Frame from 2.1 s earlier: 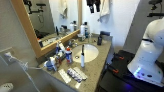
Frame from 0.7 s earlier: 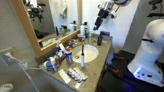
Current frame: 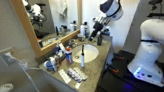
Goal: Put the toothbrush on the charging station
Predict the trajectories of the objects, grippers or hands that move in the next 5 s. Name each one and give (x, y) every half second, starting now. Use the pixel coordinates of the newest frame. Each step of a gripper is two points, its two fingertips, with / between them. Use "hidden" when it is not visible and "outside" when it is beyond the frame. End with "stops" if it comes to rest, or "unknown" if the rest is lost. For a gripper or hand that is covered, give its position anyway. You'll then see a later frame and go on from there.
white and black electric toothbrush: (83, 57) (83, 57) (83, 57) (83, 57) (83, 57) (83, 57) (82, 57) (78, 54) (69, 46) (57, 37) (49, 39)
gripper: (90, 40)/(90, 41) (89, 44)/(91, 45) (87, 47)/(90, 49) (86, 51)/(89, 54) (83, 54)/(86, 57) (81, 55)/(83, 58) (81, 55)/(81, 56) (78, 53)/(78, 54) (68, 43)/(68, 44) (55, 34)/(55, 35) (45, 34)/(45, 35)

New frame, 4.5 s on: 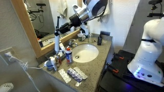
white and black electric toothbrush: (57, 37) (49, 39) (42, 42) (38, 44) (41, 46) (43, 48) (43, 51) (43, 53) (43, 53) stops
gripper: (56, 34)/(56, 35) (46, 33)/(45, 35) (40, 42)/(39, 44) (36, 42)/(36, 45) (41, 45)/(41, 47) (43, 46)/(43, 48) (42, 48)/(42, 50) (42, 50)/(42, 52) (42, 51)/(42, 53) stops

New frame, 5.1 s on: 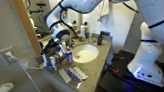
gripper: (43, 52)/(42, 54) (44, 52)/(43, 54) (43, 51)/(42, 52) (41, 49)/(40, 50) (42, 49)/(41, 50) (43, 49)/(42, 51) (43, 49)/(42, 51) (43, 49)/(42, 51) (42, 50)/(42, 51) (42, 50)/(42, 52) (41, 51)/(41, 52)

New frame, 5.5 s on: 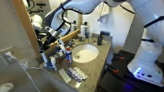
gripper: (41, 51)/(41, 52) (42, 51)/(42, 52) (43, 50)/(43, 52) (43, 51)/(43, 52) (44, 51)/(44, 52) (44, 51)/(44, 54) (44, 50)/(44, 55) (44, 50)/(44, 54) (45, 48)/(45, 52) (47, 47)/(47, 51) (51, 44)/(51, 47)

